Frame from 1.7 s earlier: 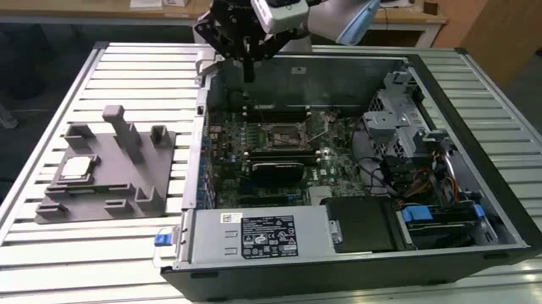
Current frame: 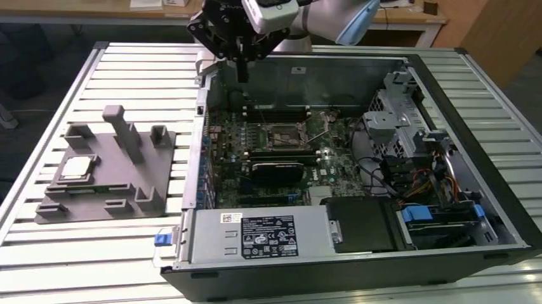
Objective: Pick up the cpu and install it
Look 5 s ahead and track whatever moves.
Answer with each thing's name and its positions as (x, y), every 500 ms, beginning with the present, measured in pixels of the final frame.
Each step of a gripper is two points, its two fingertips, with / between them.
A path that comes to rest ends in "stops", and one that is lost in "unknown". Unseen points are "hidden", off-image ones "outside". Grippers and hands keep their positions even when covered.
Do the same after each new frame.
gripper: (244, 87)/(243, 87) (241, 87)/(241, 87) (239, 87)/(238, 87) (236, 87)/(236, 87) (234, 87)/(233, 87) (232, 87)/(231, 87) (229, 87)/(229, 87) (227, 87)/(227, 87) (225, 87)/(225, 87) (223, 87)/(223, 87) (221, 88)/(221, 88)

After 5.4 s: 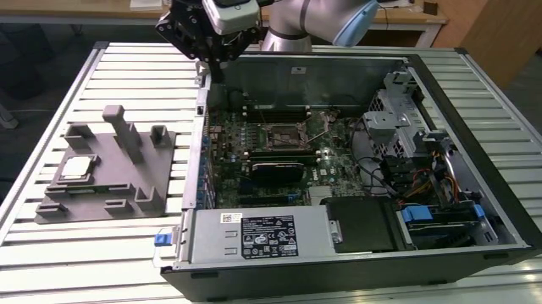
gripper: (219, 88)/(219, 88) (217, 88)/(216, 88) (214, 88)/(214, 88) (211, 88)/(211, 88) (209, 88)/(209, 88) (207, 88)/(206, 88) (204, 88)/(204, 88) (201, 88)/(201, 88) (199, 89)/(198, 89) (196, 89)/(196, 89) (194, 89)/(193, 89)

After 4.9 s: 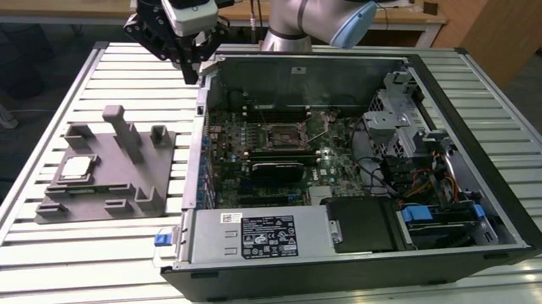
gripper: (194, 89)/(194, 89) (190, 89)/(190, 89) (187, 89)/(187, 89) (184, 89)/(184, 89) (182, 90)/(181, 90) (179, 90)/(178, 90) (176, 90)/(176, 90) (174, 90)/(174, 90) (171, 90)/(171, 90) (168, 90)/(168, 90) (165, 91)/(165, 91)

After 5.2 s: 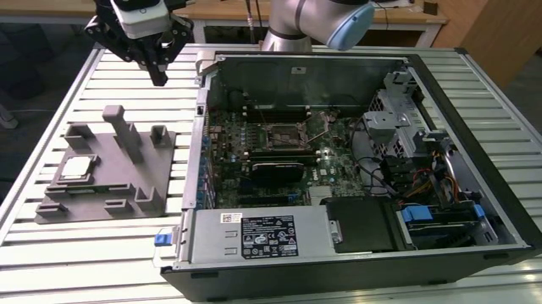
gripper: (163, 91)/(163, 91) (160, 91)/(159, 91) (156, 91)/(156, 91) (152, 91)/(152, 91) (148, 91)/(148, 91) (143, 92)/(143, 92) (138, 92)/(138, 92) (134, 92)/(133, 92) (130, 92)/(129, 92) (126, 92)/(125, 92) (120, 93)/(120, 93)

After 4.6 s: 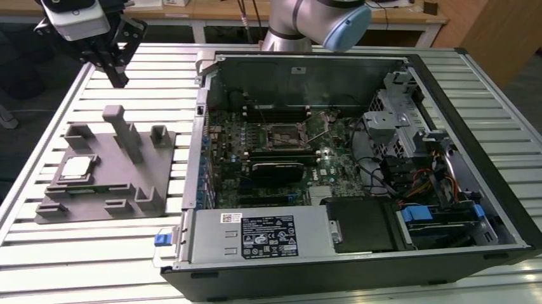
gripper: (125, 92)/(124, 92) (119, 93)/(118, 93) (114, 93)/(113, 93) (109, 93)/(108, 93) (104, 94)/(104, 94) (100, 94)/(99, 94) (94, 94)/(94, 94) (88, 95)/(88, 95) (81, 95)/(81, 95) (73, 96)/(73, 96) (65, 96)/(65, 96)

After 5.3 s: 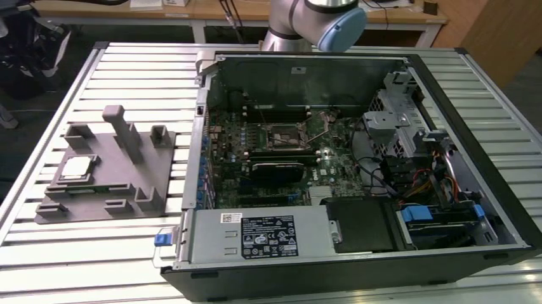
gripper: (61, 96)/(61, 96) (55, 97)/(55, 97) (50, 97)/(49, 97) (44, 98)/(43, 98) (37, 98)/(37, 98) (31, 99)/(31, 99) (25, 100)/(25, 100) (20, 100)/(20, 100) (16, 101)/(16, 101) stops

